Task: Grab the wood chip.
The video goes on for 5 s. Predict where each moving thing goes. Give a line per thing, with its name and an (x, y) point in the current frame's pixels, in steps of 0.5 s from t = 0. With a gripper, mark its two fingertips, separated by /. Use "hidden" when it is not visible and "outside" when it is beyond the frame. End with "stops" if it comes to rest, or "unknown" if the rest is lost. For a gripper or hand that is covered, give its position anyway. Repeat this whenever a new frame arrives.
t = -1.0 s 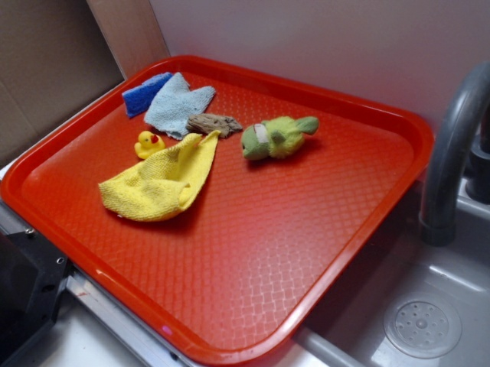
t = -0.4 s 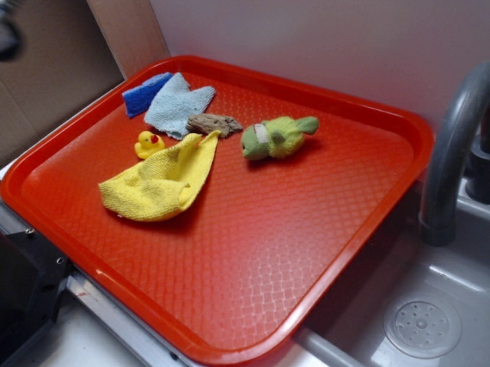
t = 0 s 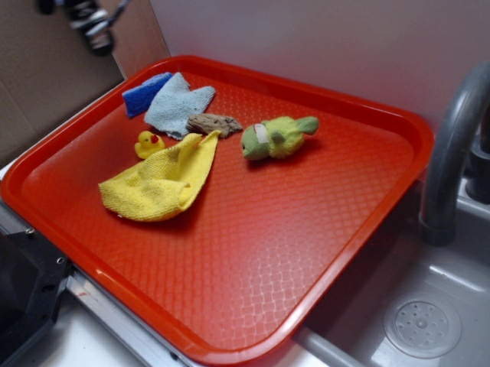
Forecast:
robot's right gripper: (90, 25)/(107, 45) (112, 27)/(128, 45) (129, 47)/(143, 73) (181, 108)/(183, 147) (188, 115)/(184, 150) (182, 79)/(177, 112) (197, 76)/(189, 111) (216, 97)/(202, 133) (222, 110)/(206, 146) (230, 112)/(218, 142) (230, 117)/(222, 138)

